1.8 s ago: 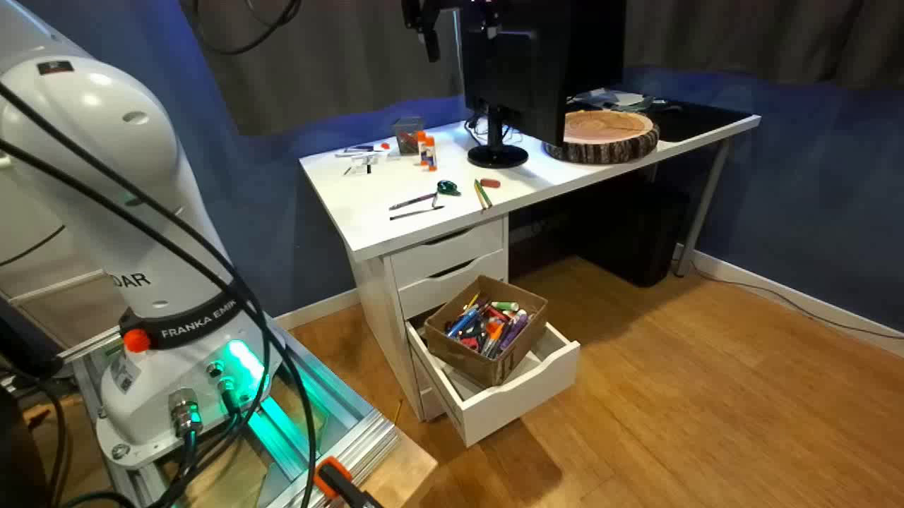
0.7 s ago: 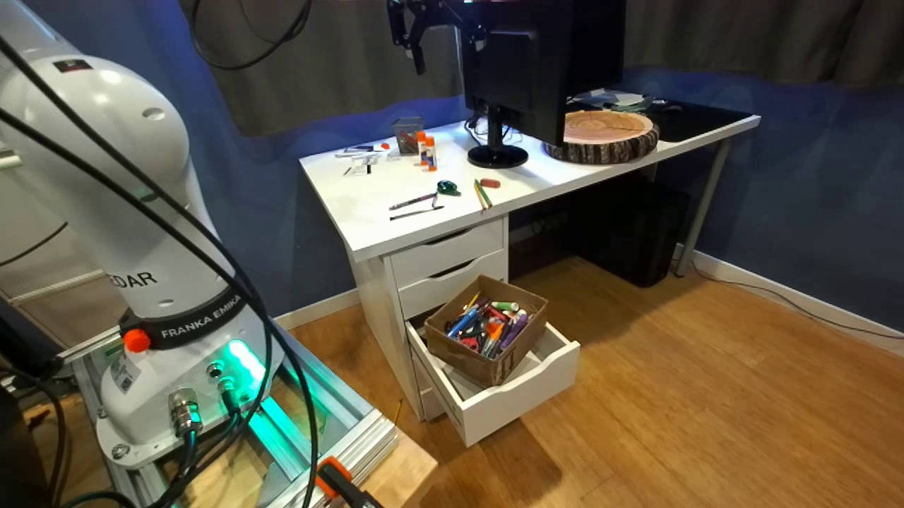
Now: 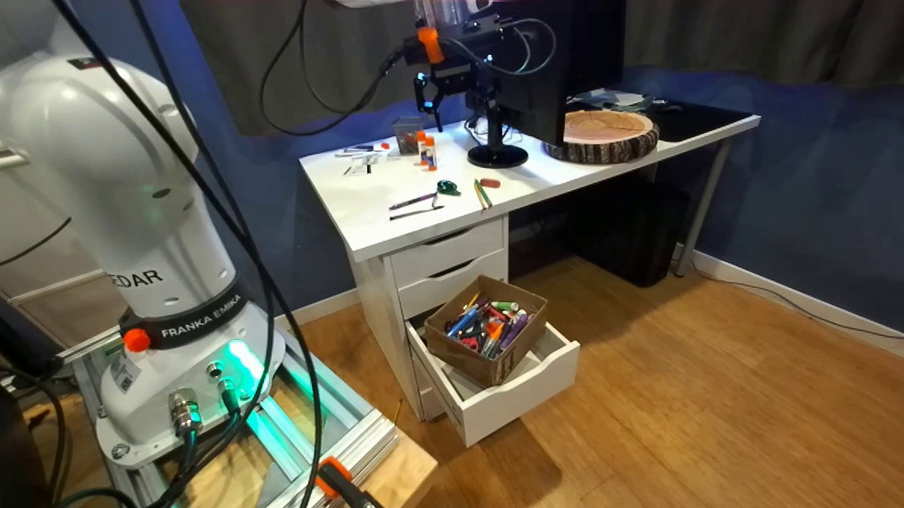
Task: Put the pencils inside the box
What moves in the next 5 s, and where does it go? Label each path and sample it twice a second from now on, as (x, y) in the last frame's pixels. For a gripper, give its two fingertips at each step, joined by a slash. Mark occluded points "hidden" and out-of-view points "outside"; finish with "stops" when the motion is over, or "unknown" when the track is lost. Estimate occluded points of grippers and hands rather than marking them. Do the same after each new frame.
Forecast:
gripper: (489, 119)/(445, 129) (494, 139)/(454, 148) (502, 151)/(465, 160) (502, 153)/(465, 162) (500, 172)/(476, 178) (499, 185)/(483, 189) (498, 192)/(485, 195) (495, 193)/(486, 195) (493, 195)/(483, 198) (489, 197)/(485, 198) (492, 188)/(488, 189)

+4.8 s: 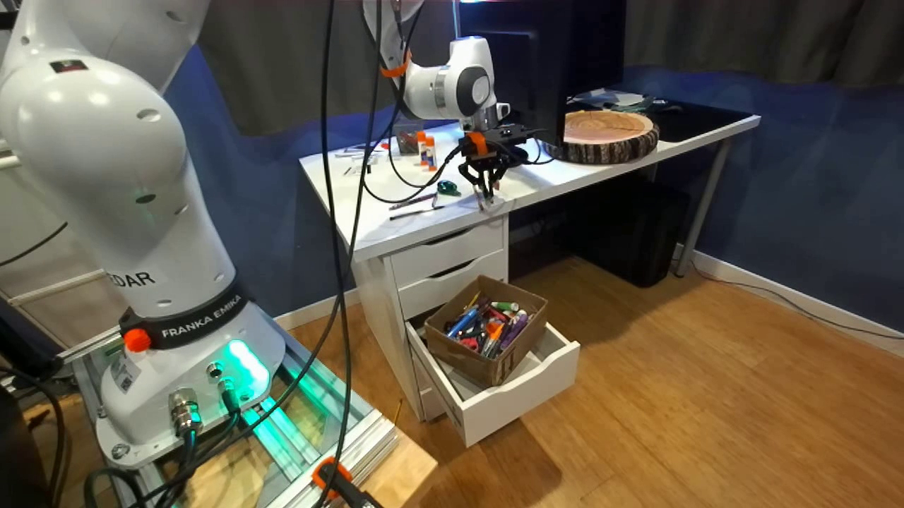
green pencil: (487, 190) (488, 199) (489, 208) (491, 241) (481, 281) (480, 298) (479, 311) stops
gripper: (491, 195)/(487, 195) (485, 188)/(481, 189) (489, 209)/(485, 209) (496, 243)/(491, 243) (485, 280)/(481, 280) (492, 308)/(487, 307) (495, 319)/(491, 318) (496, 317)/(488, 315) (522, 296)/(496, 291) (537, 246)/(498, 241) (526, 183)/(488, 190)

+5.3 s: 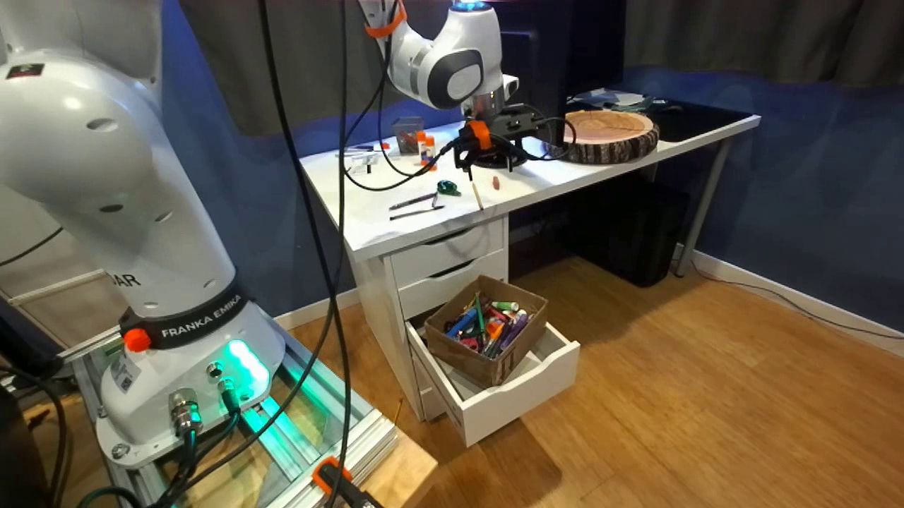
yellow pencil: (477, 196) (477, 196) (477, 196) (479, 196) (481, 196) (479, 194) (480, 212) (483, 251) (485, 284) (487, 298) (486, 312)
gripper: (509, 170)/(473, 178) (499, 175)/(464, 183) (498, 189)/(466, 197) (491, 196)/(475, 201) (483, 198)/(480, 199) (479, 196)/(477, 197) (480, 211)/(477, 212) (486, 251)/(483, 251) (485, 289)/(482, 288) (488, 301)/(486, 300) (491, 310)/(488, 309)

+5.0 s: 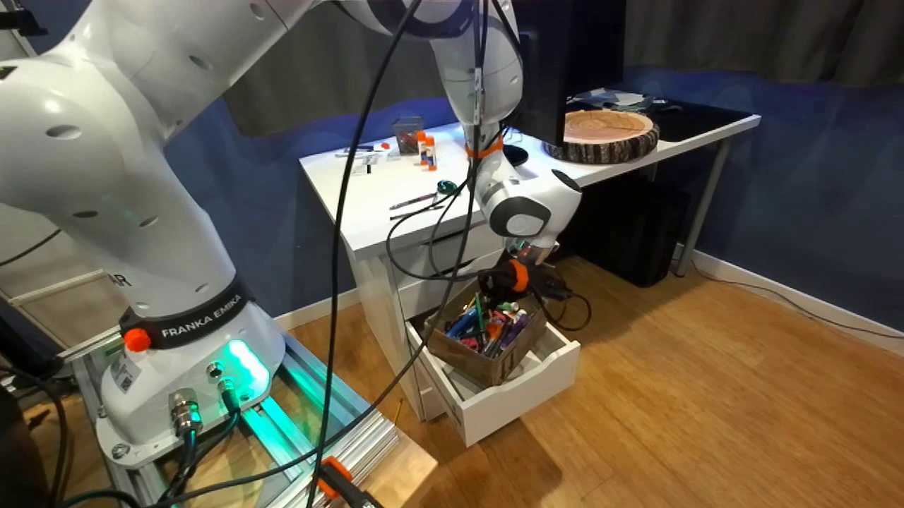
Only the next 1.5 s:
gripper: (491, 310)/(488, 309) (513, 295)/(492, 291) (524, 260)/(488, 251) (506, 231)/(468, 217)

